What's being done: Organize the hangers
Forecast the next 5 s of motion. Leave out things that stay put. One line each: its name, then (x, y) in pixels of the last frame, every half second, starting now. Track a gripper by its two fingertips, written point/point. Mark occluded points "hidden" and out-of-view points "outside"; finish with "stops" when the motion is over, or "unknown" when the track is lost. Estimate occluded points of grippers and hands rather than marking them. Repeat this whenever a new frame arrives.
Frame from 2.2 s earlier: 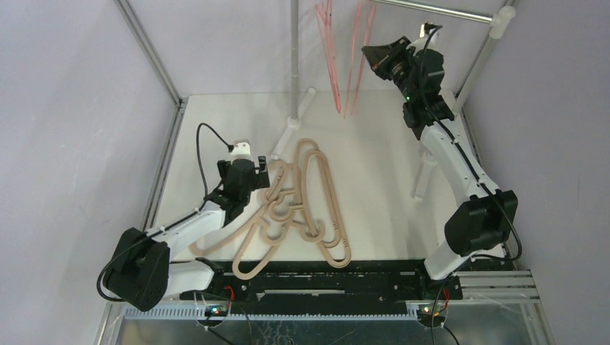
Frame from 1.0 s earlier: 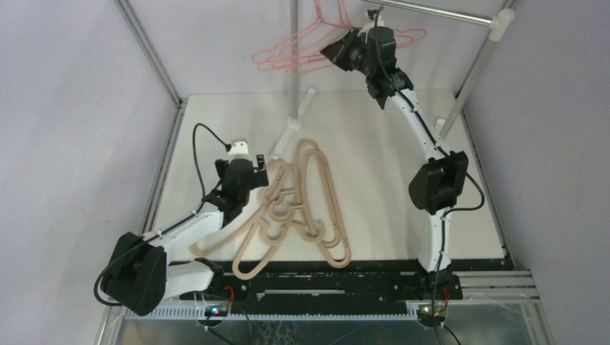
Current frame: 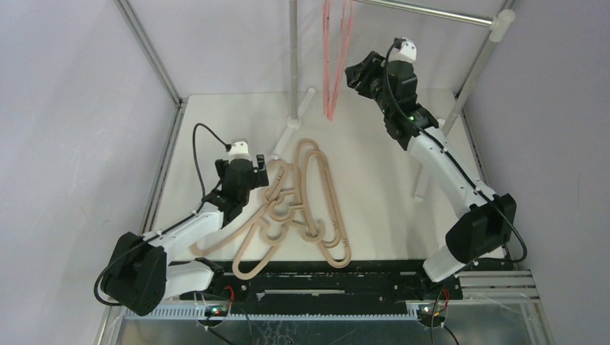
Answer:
pink wire hanger: (341, 53) (354, 53) (356, 54) (350, 54) (346, 54) stops
beige plastic hanger: (320, 207) (320, 207) (320, 207) (320, 207) (320, 207) (320, 207) (323, 201) (327, 192) (330, 187) stops
beige plastic hanger: (313, 194) (313, 194) (313, 194) (313, 194) (313, 194) (313, 194) (315, 190) (317, 184) stops
beige plastic hanger: (274, 223) (274, 223) (274, 223) (274, 223) (274, 223) (274, 223) (274, 223) (279, 221) (286, 219) stops
robot's left gripper: (235, 173)/(261, 170) (236, 174)/(262, 172) (237, 175)/(263, 173) (238, 177)/(264, 174) (238, 177)/(264, 174) (238, 177)/(264, 174) (238, 177)/(264, 174) (238, 177)/(264, 174) (241, 177)/(267, 175) (252, 179)/(278, 180) (250, 181)/(276, 181)
robot's right gripper: (347, 70)/(360, 75) (370, 101)/(392, 106) (344, 179)/(365, 173) (323, 214)/(339, 206) (306, 221)/(318, 214) (303, 220)/(313, 215) (308, 216)/(314, 213) (314, 200)/(318, 199) (317, 192)/(321, 191) stops

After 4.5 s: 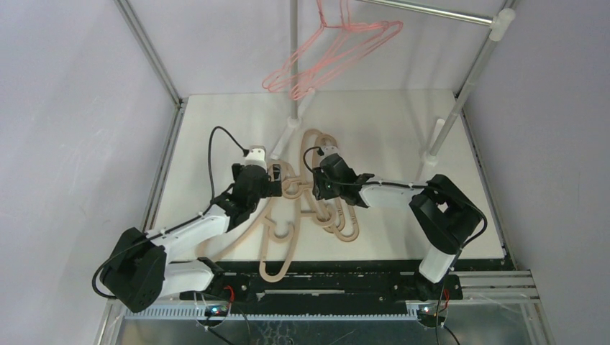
beige plastic hanger: (330, 187) (330, 187) (330, 184) (333, 177) (340, 172) (353, 168) (368, 156) (352, 158) (337, 148) (324, 133) (315, 132)
beige plastic hanger: (317, 182) (317, 182) (317, 181) (318, 178) (321, 175) (327, 174) (332, 173) stops
beige plastic hanger: (286, 219) (286, 219) (288, 219) (291, 218) (297, 217) (303, 217) stops
beige plastic hanger: (247, 214) (247, 214) (248, 215) (252, 216) (258, 218) (264, 218) (272, 218) stops
robot's left gripper: (252, 180)/(278, 180) (250, 181)/(276, 181) (250, 184)/(276, 184) (249, 184)/(276, 184) (249, 183)/(275, 183) (249, 183)/(275, 183) (249, 183)/(275, 183) (252, 186)/(278, 187) (273, 196)/(299, 201) (288, 205)/(312, 214) (302, 209)/(326, 219)
robot's right gripper: (314, 192)/(323, 190) (314, 196)/(322, 194) (316, 192)/(316, 192) (313, 180)/(313, 180) (327, 174)/(327, 174) (344, 170)/(344, 170) (356, 158)/(357, 159) (341, 163)/(342, 163) (327, 147)/(327, 147) (314, 138)/(315, 138) (306, 139)/(307, 139)

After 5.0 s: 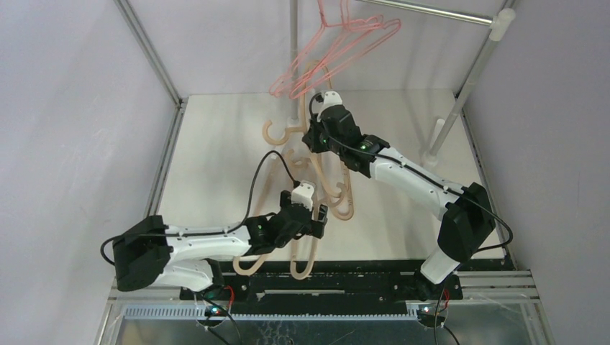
beige plastic hanger: (315, 132) (314, 132) (319, 134) (349, 137) (373, 131) (393, 112) (397, 78) (397, 55) (394, 48) stops
beige plastic hanger: (332, 170) (363, 163) (386, 161) stops
beige plastic hanger: (307, 216) (305, 211) (304, 206) (301, 201) (301, 202) (301, 202) (301, 202) (300, 201) stops
robot's left gripper: (301, 209)/(326, 219) (314, 216)/(316, 217) (312, 208)/(314, 209) (308, 209)/(310, 209) (307, 209)/(309, 210) (308, 209)/(310, 209) (308, 208)/(310, 209) (306, 208)/(308, 209) stops
robot's right gripper: (306, 139)/(307, 138) (305, 142)/(305, 142) (306, 139)/(307, 139) (344, 147)/(344, 147) (373, 133)/(373, 133) (385, 115)/(385, 115) (389, 72)/(389, 72) (387, 47)/(387, 47) (385, 38)/(385, 38) (391, 36)/(390, 40) (391, 43)/(392, 59)

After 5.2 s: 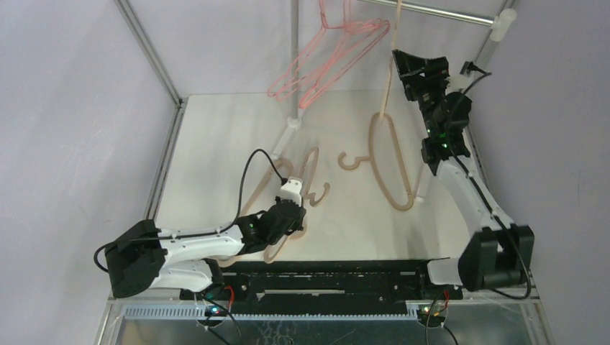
beige plastic hanger: (392, 50) (393, 54) (390, 54) (383, 56) (379, 62) (384, 57) stops
beige plastic hanger: (386, 161) (386, 161) (386, 161) (386, 161) (386, 161) (389, 165) (386, 174) (392, 166) (403, 155) (413, 114) (411, 75)
robot's right gripper: (395, 51)/(400, 67) (419, 90)/(442, 103) (387, 151)/(413, 159) (373, 183)/(397, 185) (372, 182)/(393, 183) (377, 183)/(381, 183) (374, 191)/(374, 191) (385, 181)/(385, 181) (396, 175)/(396, 175) (407, 142)/(407, 142) (407, 96)/(407, 96)

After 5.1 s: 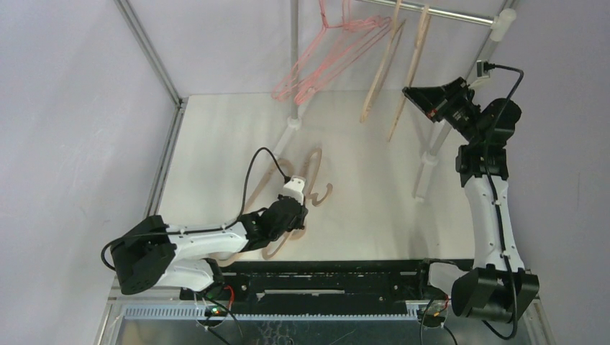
beige plastic hanger: (384, 61) (382, 57) (379, 55) (376, 53) (373, 53) (372, 58) (374, 55) (373, 56) (369, 57) stops
beige plastic hanger: (411, 70) (403, 58) (403, 50) (416, 48) (416, 50) (390, 62) (394, 58) (389, 57) stops
beige plastic hanger: (297, 202) (296, 201) (295, 200) (294, 199) (295, 197) (298, 194) (305, 182) (305, 177) (308, 164) (328, 159) (341, 147)
beige plastic hanger: (258, 213) (258, 213) (258, 213) (258, 213) (257, 213) (257, 213) (254, 211) (252, 207) (259, 203) (279, 205) (291, 209)
robot's left gripper: (304, 209)/(306, 210) (304, 209)/(306, 209) (302, 207)/(304, 208) (301, 205)/(303, 206) (301, 205)/(303, 206) (303, 204)/(305, 204) (311, 189)/(313, 190) (307, 189)/(309, 190) (313, 173)/(315, 174) (331, 173)/(333, 174) (343, 162)/(345, 163)
robot's right gripper: (406, 89)/(406, 89) (404, 71)/(404, 71) (372, 61)/(372, 61) (355, 63)/(359, 68) (369, 78)/(381, 90) (372, 119)/(390, 126) (366, 170)/(386, 175) (342, 200)/(360, 203) (336, 192)/(352, 196) (345, 188)/(362, 192) (346, 198)/(361, 201)

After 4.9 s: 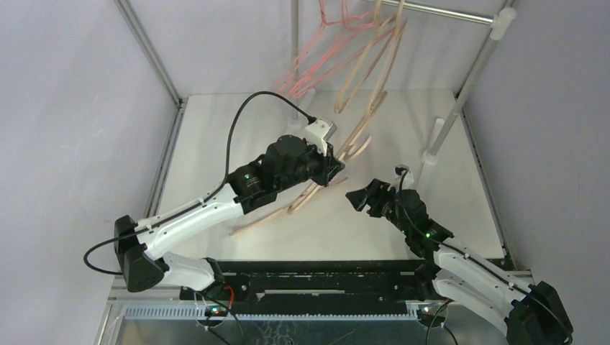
beige plastic hanger: (340, 152) (343, 136) (342, 133) (340, 129) (343, 125) (352, 124) (356, 124) (362, 125) (366, 133) (363, 143) (360, 145)
beige plastic hanger: (289, 206) (296, 215) (292, 213) (292, 211) (303, 207) (318, 206) (303, 204) (310, 196) (322, 196) (311, 199) (305, 202)
robot's left gripper: (342, 164)/(344, 165) (344, 151)/(346, 152) (342, 150)/(344, 151) (339, 146)/(341, 147) (350, 135)/(353, 136) (355, 137)/(357, 139) (356, 138)/(358, 139) (362, 141)/(364, 142) (360, 140)/(362, 141) (363, 143)/(363, 143) (340, 141)/(340, 141)
robot's right gripper: (347, 194)/(363, 197) (331, 207)/(344, 207) (310, 222)/(324, 219) (324, 190)/(336, 193) (305, 219)/(318, 217) (286, 216)/(299, 215) (285, 205)/(297, 207) (286, 190)/(293, 193) (297, 199)/(298, 199) (282, 208)/(284, 207) (305, 216)/(307, 216)

